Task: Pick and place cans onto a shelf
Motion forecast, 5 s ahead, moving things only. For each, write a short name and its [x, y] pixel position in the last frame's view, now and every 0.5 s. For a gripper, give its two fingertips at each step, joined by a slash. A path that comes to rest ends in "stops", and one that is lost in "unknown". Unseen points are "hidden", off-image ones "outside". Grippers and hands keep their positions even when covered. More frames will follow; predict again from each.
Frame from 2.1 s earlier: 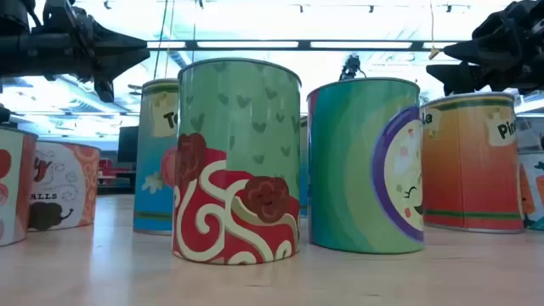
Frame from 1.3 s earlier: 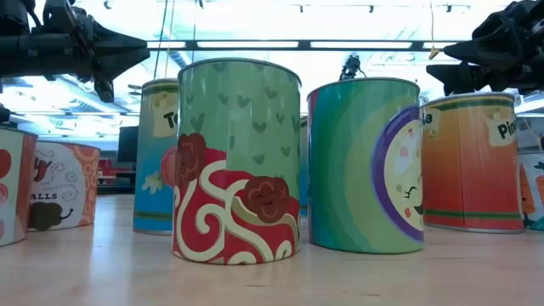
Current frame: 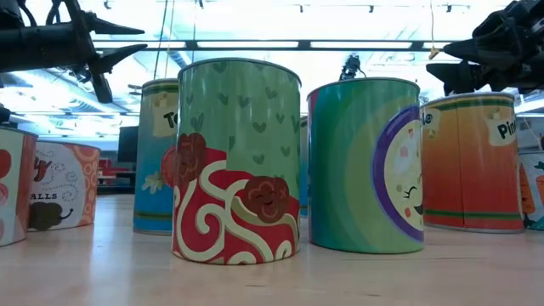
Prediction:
robot's left gripper: [149, 44]/[146, 32] [142, 17]/[137, 3] outside outside outside outside [94, 117]/[79, 61] [132, 141]/[132, 114] [168, 145]/[188, 119] [193, 137]/[220, 108] [191, 137]/[218, 106]
robot's right gripper: [443, 52]/[426, 69] [421, 55]/[414, 70] [436, 18]/[428, 40] outside/[409, 21] outside outside outside stops

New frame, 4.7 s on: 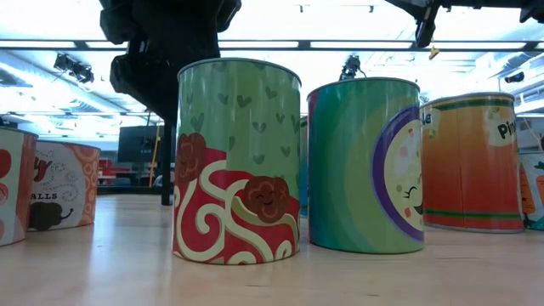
robot's left gripper: [191, 137]/[219, 108] [191, 136]/[218, 106] [187, 141]/[218, 105] [196, 139]/[227, 105] [205, 137]/[239, 108] [217, 142]/[254, 120] [215, 151]/[250, 131] [164, 159]/[198, 153] [166, 159]/[191, 147] [188, 165]/[216, 158] [206, 160]/[241, 149]

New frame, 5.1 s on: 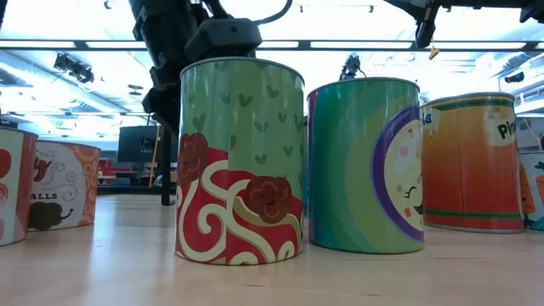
robot's left gripper: [206, 160]/[241, 149] [211, 161]/[245, 151] [219, 150]/[243, 140] [244, 106]/[258, 91] [236, 134]/[246, 124] [235, 143]/[247, 132] [237, 133]/[249, 123] [257, 114]/[273, 110] [240, 127]/[253, 131] [233, 126]/[240, 134] [225, 131]/[232, 139]

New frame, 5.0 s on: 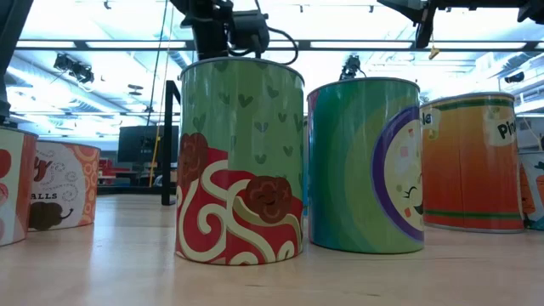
robot's left gripper: [225, 131]/[232, 139] [218, 122]/[211, 133] [220, 120]/[210, 134] [216, 115]/[212, 131] [264, 86]/[272, 48] [261, 43]/outside [179, 33]/outside [146, 50]/outside outside outside [94, 75]/outside
robot's right gripper: outside outside/[376, 1] outside/[375, 2] outside/[375, 2] outside outside outside/[383, 22] [420, 3]/[404, 45] [441, 23]/[422, 64] [418, 4]/[400, 46] [414, 5]/[397, 46]

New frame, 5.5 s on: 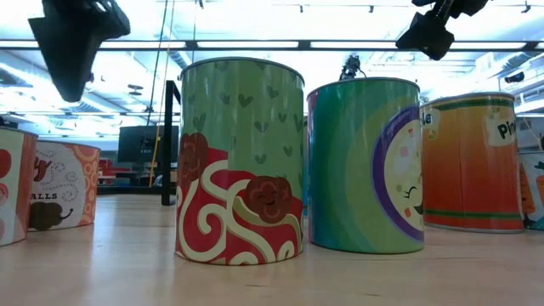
white and red diced tomatoes can: [7, 185] [7, 185] [7, 185] [15, 186] [22, 187] [82, 160] [190, 104] hidden hidden hidden hidden
white and orange meatballs can: [51, 185] [51, 185] [51, 185] [45, 184] [38, 182] [31, 181] [26, 181] stops
robot's left gripper: [63, 102]/outside [31, 129]/outside [41, 137]/outside [54, 162]/outside [81, 165]/outside [95, 169]/outside [223, 89]/[194, 90] [263, 112]/[251, 106] [255, 144]/[244, 141] [249, 144]/[243, 139] [251, 144]/[246, 139]
robot's right gripper: [412, 6]/[397, 47] [404, 7]/[393, 47] outside/[390, 42] outside/[391, 41] outside/[390, 39] outside/[390, 39] outside/[386, 39] outside/[380, 39] outside/[376, 35] stops

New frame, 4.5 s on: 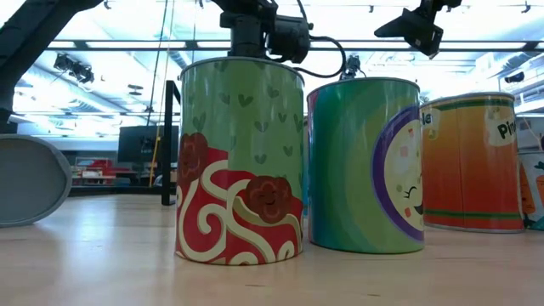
robot's left gripper: [249, 144]/[243, 139] [251, 144]/[246, 139] [252, 144]/[249, 139] [250, 145]/[249, 141] [250, 145]/[247, 141] [250, 123]/[268, 121] [229, 141]/[257, 136] [231, 142]/[259, 135] stops
robot's right gripper: outside/[376, 34] outside/[375, 33] outside/[375, 33] outside/[376, 32] outside/[375, 33] outside/[371, 32] outside/[369, 28] outside/[369, 28] outside/[369, 28] outside/[366, 23] outside/[366, 22]

